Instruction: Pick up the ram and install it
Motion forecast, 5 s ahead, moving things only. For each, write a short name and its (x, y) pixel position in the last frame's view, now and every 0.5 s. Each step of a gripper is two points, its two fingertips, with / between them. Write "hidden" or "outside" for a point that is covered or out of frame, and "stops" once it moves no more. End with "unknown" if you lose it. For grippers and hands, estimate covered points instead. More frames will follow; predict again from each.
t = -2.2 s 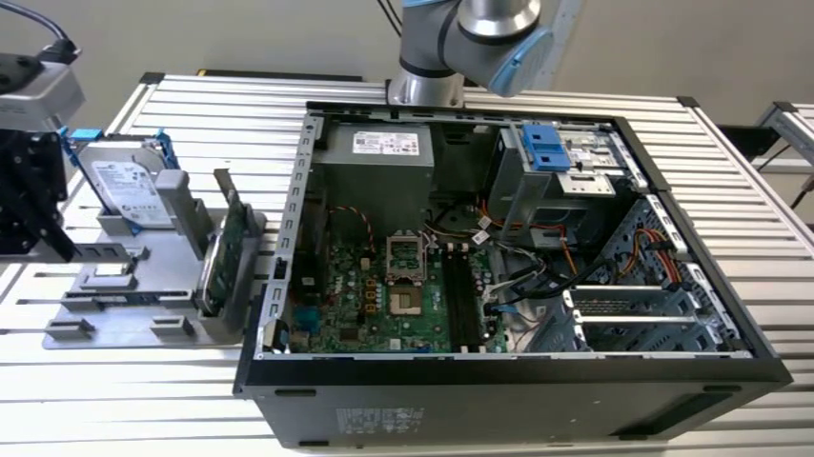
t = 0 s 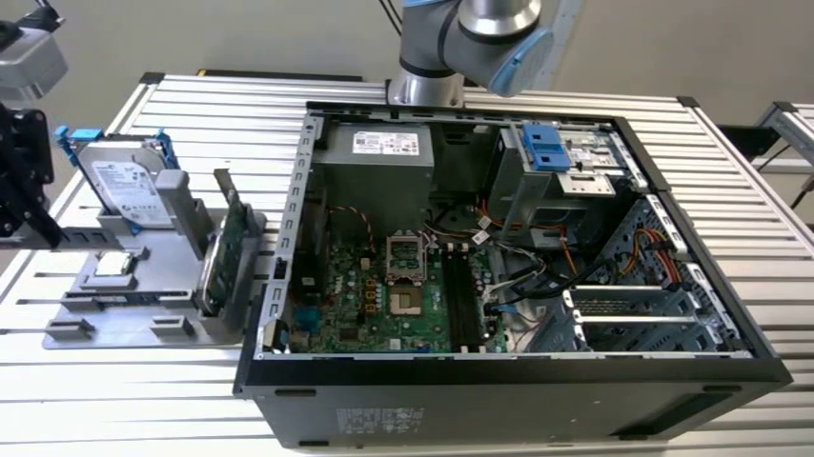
RAM stick: (34, 239) (32, 235) (29, 232) (26, 229) (21, 225) (16, 221) (13, 218) (13, 216) (21, 216) (29, 216) (37, 216)
gripper: (48, 242)/(48, 242) (45, 239)/(45, 239) (43, 236)/(43, 236) (39, 232)/(39, 232) (36, 228)/(36, 228) (32, 223)/(32, 223) (28, 220)/(28, 220) (27, 218)/(27, 218) (33, 218)/(33, 218) (42, 218)/(42, 218) (51, 218)/(51, 218)

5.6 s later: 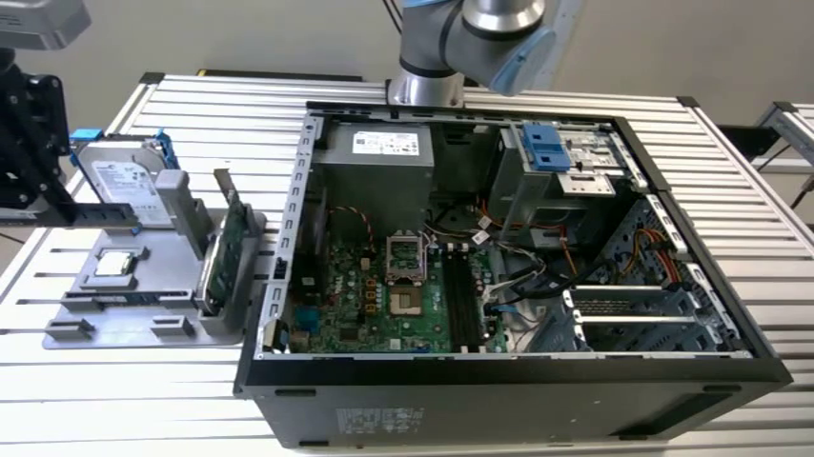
RAM stick: (47, 216) (59, 216) (71, 216) (82, 216) (94, 216) (107, 216) (120, 216) (132, 216) (145, 216) (157, 216) (169, 217)
gripper: (63, 218)/(63, 218) (75, 219)/(75, 219) (89, 219)/(89, 219) (102, 219)/(102, 219) (115, 219)/(115, 219) (127, 219)/(127, 219) (139, 219)/(139, 219) (150, 219)/(150, 219) (161, 219)/(161, 219) (173, 219)/(173, 219) (185, 220)/(185, 220)

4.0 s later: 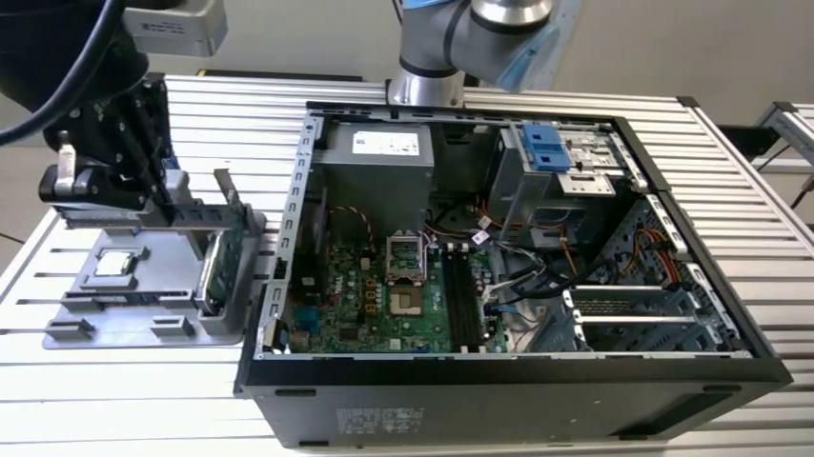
RAM stick: (145, 216) (157, 216) (169, 217) (181, 217) (193, 217) (204, 217) (214, 217) (223, 217) (231, 217) (239, 217) (247, 217)
gripper: (161, 219)/(161, 219) (173, 219)/(173, 219) (185, 220)/(185, 220) (197, 220)/(197, 220) (208, 220)/(208, 220) (220, 220)/(220, 220) (230, 220)/(230, 220) (240, 220)/(240, 220) (250, 220)/(250, 220) (258, 220)/(258, 220) (266, 220)/(266, 220)

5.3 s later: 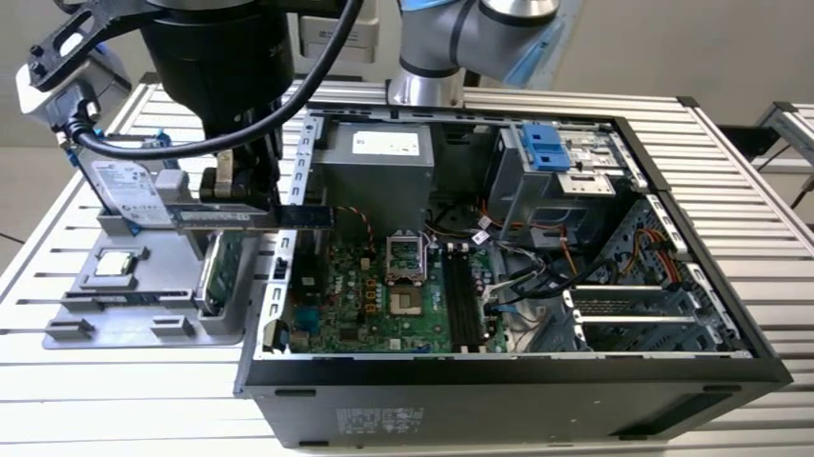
RAM stick: (252, 217) (260, 217) (268, 217) (276, 217) (284, 217) (293, 217) (301, 217) (310, 217) (319, 217) (329, 217) (338, 217)
gripper: (269, 220)/(269, 220) (277, 221)/(277, 221) (286, 221)/(286, 221) (293, 221)/(293, 221) (301, 221)/(301, 221) (308, 221)/(308, 221) (316, 221)/(316, 221) (325, 221)/(325, 221) (332, 221)/(332, 221) (342, 221)/(342, 221) (352, 221)/(352, 221)

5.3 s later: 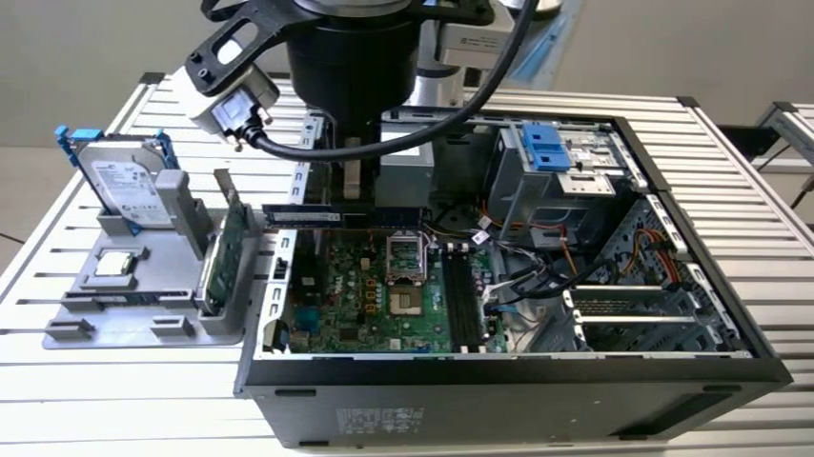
RAM stick: (343, 217) (351, 217) (358, 217) (365, 217) (371, 217) (377, 217) (383, 217) (390, 217) (397, 218) (405, 218) (414, 218)
gripper: (357, 221)/(357, 221) (366, 221)/(366, 221) (373, 221)/(373, 221) (380, 222)/(380, 222) (387, 222)/(387, 222) (393, 222)/(393, 222) (398, 222)/(398, 222) (403, 222)/(403, 222) (410, 222)/(410, 222) (417, 222)/(417, 222) (425, 222)/(425, 222)

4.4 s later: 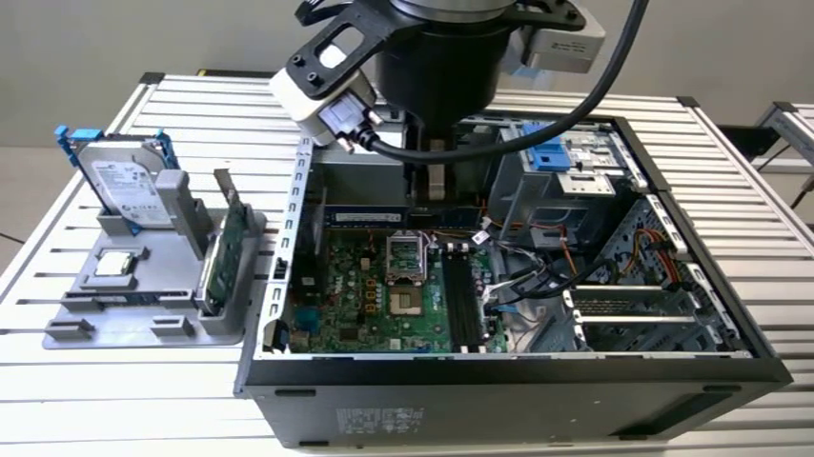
RAM stick: (403, 218) (412, 218) (421, 218) (430, 218) (439, 218) (447, 218) (454, 218) (463, 218) (474, 218) (485, 218) (494, 218)
gripper: (416, 222)/(416, 222) (423, 222)/(423, 222) (432, 222)/(432, 222) (440, 222)/(440, 222) (448, 222)/(448, 222) (456, 222)/(456, 222) (463, 222)/(463, 222) (469, 222)/(469, 222) (480, 222)/(480, 222) (489, 223)/(489, 223) (500, 223)/(500, 223)

